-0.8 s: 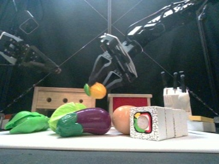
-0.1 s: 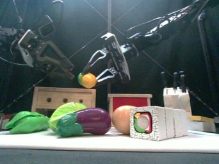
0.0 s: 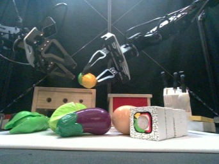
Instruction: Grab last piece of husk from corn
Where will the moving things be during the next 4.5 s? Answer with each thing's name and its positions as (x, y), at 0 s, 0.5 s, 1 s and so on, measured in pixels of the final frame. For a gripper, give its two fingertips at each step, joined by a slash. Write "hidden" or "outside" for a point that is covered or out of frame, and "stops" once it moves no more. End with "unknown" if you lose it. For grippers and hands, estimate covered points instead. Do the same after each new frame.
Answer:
yellow toy corn cob: (89, 80) (89, 81) (89, 81) (89, 81) (89, 83) (89, 85) (89, 87) (92, 92) (93, 93) (92, 91)
green corn husk piece: (81, 79) (81, 79) (82, 80) (82, 80) (82, 80) (83, 80) (84, 81) (86, 81) (86, 79) (86, 77)
robot's left gripper: (75, 73)/(75, 64) (78, 84)/(80, 76) (81, 83)/(84, 76) (81, 84)/(85, 77) (81, 83)/(85, 77) (80, 84)/(83, 80) (80, 84)/(82, 80) (80, 82)/(83, 77) (80, 81)/(83, 75) (84, 75)/(86, 71)
robot's right gripper: (85, 68)/(93, 82) (85, 68)/(93, 82) (85, 68)/(93, 82) (85, 68)/(93, 82) (85, 68)/(93, 82) (86, 70)/(94, 83) (86, 70)/(94, 84) (93, 81)/(101, 92) (92, 79)/(100, 90) (91, 76)/(98, 88)

